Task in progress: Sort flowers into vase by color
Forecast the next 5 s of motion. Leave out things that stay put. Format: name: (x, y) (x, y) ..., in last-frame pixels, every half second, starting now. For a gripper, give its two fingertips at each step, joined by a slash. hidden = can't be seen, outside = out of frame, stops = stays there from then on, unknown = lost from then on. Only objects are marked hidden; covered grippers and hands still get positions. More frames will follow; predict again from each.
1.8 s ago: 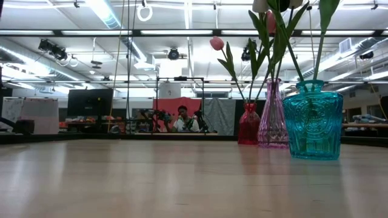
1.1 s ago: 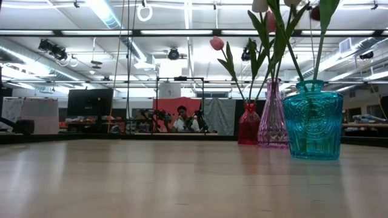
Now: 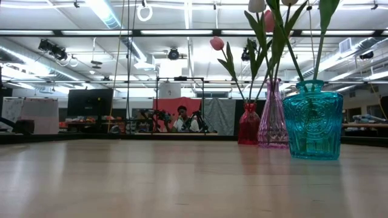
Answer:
teal glass vase with flowers: (313, 120) (313, 120) (313, 120) (313, 120) (313, 120) (313, 120) (313, 120) (313, 120) (313, 120) (330, 119) (359, 117)
robot's right gripper: outside outside outside outside outside outside outside outside outside outside outside/(335, 5)

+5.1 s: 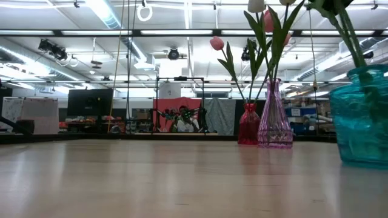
robot's left gripper: outside outside outside outside outside (126, 17)/(124, 6) (116, 43)/(113, 33) (111, 64)/(109, 54) (110, 62)/(105, 50) stops
robot's right gripper: outside/(331, 7) outside outside outside outside (329, 7)/(321, 15) (315, 25)/(309, 31) (314, 41)/(308, 47) (318, 26)/(312, 32) (305, 45)/(301, 50) (305, 45)/(301, 50)

